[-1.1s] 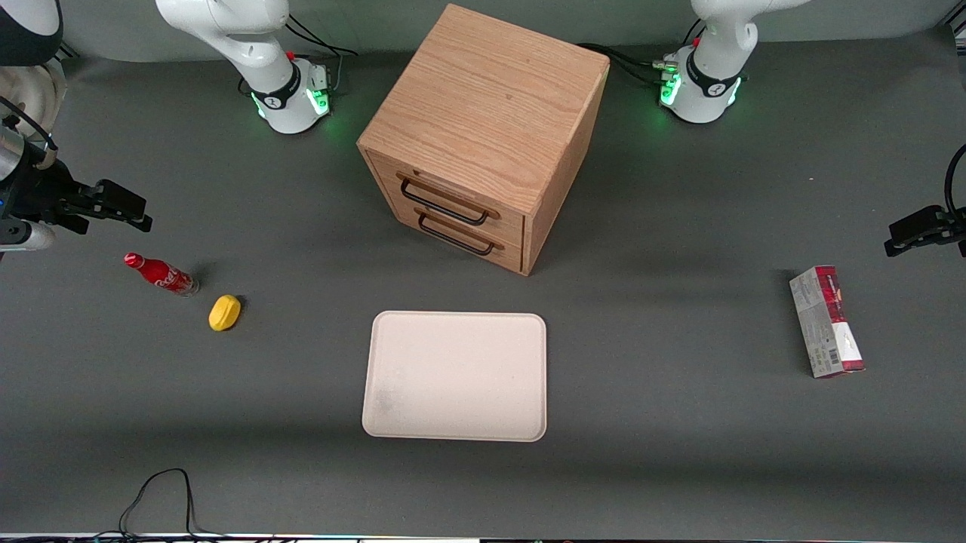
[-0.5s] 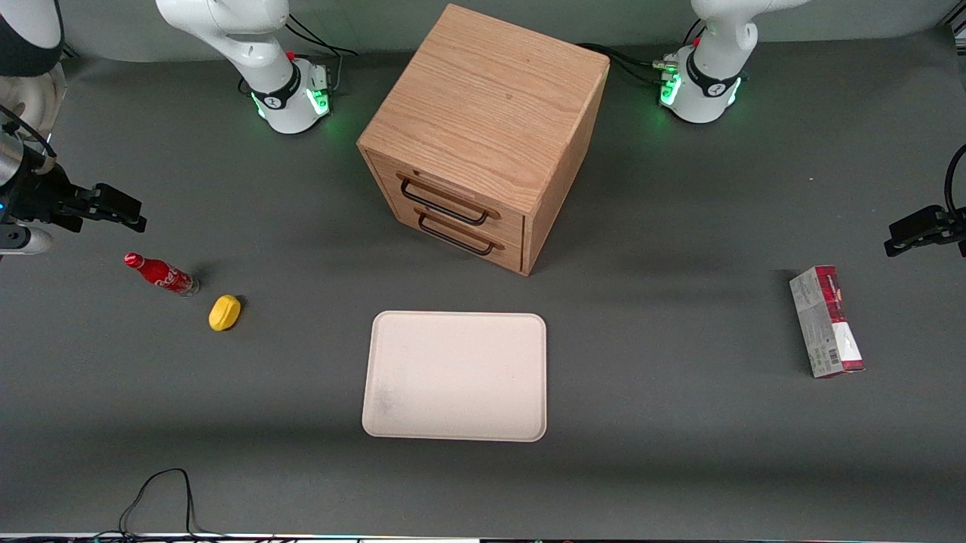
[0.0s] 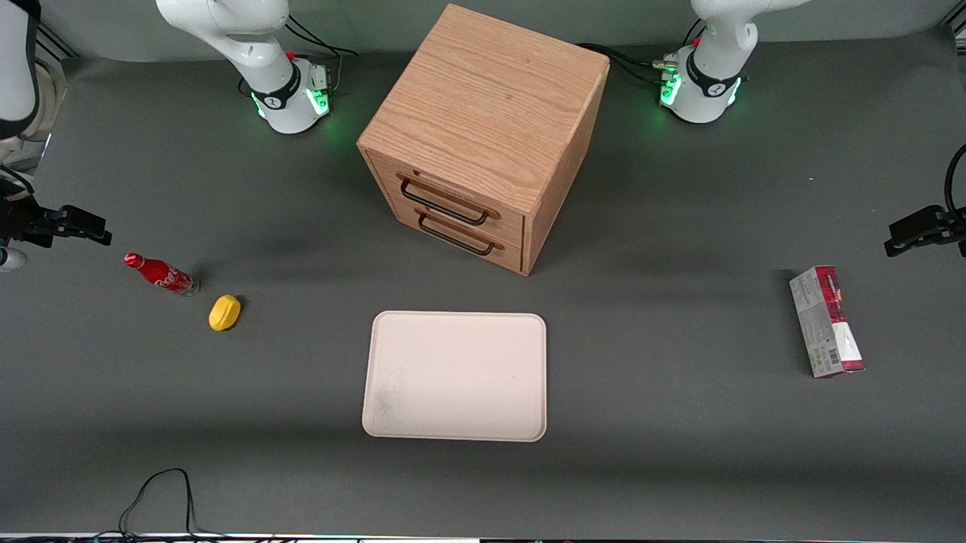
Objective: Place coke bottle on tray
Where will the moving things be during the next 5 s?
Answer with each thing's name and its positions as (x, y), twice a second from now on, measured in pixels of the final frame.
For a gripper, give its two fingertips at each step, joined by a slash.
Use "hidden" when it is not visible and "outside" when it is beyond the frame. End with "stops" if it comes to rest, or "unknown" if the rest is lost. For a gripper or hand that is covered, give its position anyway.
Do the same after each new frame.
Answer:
red coke bottle: (163, 275) (163, 275) (163, 275) (163, 275) (162, 275) (157, 288) (149, 290) (198, 308) (279, 341) (335, 368) (362, 387)
gripper: (54, 243)/(108, 241) (74, 260)/(122, 255) (98, 264)/(141, 257) (115, 267)/(157, 261) (135, 268)/(155, 265) (143, 280)/(159, 278) (107, 284)/(126, 283) (176, 281)/(194, 285) (264, 321)/(281, 328) (321, 368)/(338, 375) (351, 382)/(367, 388)

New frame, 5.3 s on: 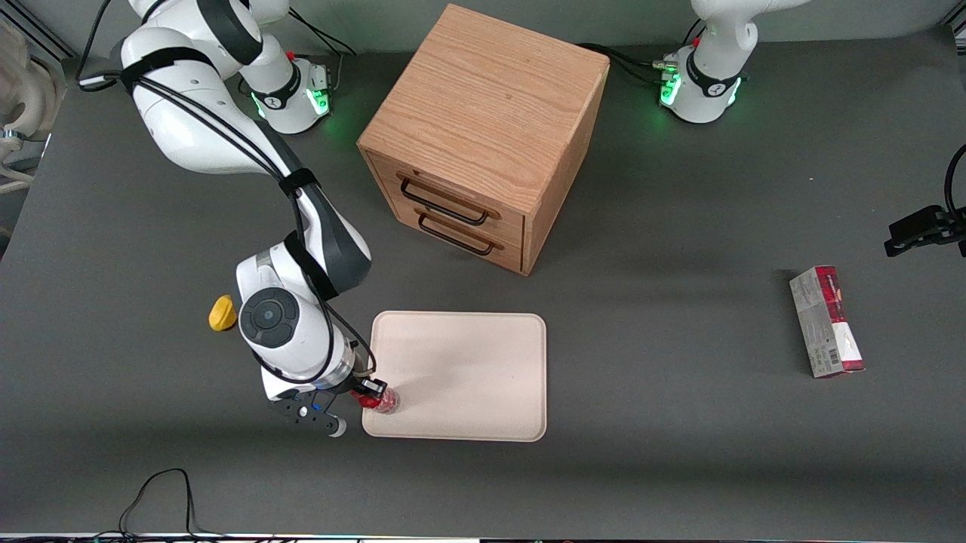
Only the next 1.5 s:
gripper: (357, 387)/(373, 393) (347, 387)/(385, 401) (312, 383)/(358, 396) (205, 330)/(259, 328)

